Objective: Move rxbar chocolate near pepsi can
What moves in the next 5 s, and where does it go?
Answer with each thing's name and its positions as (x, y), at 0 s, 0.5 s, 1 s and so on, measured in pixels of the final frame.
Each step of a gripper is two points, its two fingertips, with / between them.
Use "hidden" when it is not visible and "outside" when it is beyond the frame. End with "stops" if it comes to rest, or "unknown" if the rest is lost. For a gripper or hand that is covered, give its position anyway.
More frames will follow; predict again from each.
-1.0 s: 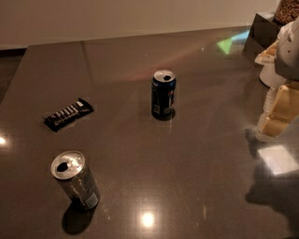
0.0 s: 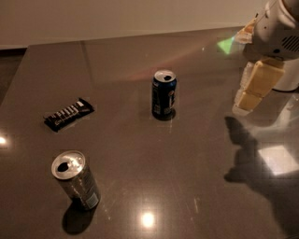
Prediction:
robot gripper with yellow fingers: (240, 112)/(237, 101) (211, 95)/(208, 85) (181, 78)/(179, 69) (160, 85)/(158, 75) (140, 91)/(137, 81) (121, 98)/(118, 87) (109, 105)/(104, 93) (98, 112)/(92, 98) (90, 118)/(82, 102) (85, 126)/(75, 106) (81, 127)/(72, 110)

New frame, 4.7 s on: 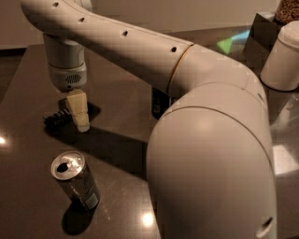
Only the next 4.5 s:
black chocolate RXBAR: (69, 115) (69, 115) (70, 116) (78, 112) (104, 100) (119, 98) (127, 99) (131, 101) (133, 103) (134, 104)
robot gripper with yellow fingers: (84, 129)/(72, 108) (79, 125)/(71, 111) (74, 122)/(71, 114) (82, 117)/(79, 109) (107, 101)/(105, 95) (122, 96)/(120, 92) (130, 97)/(128, 93) (134, 99)/(132, 94) stops

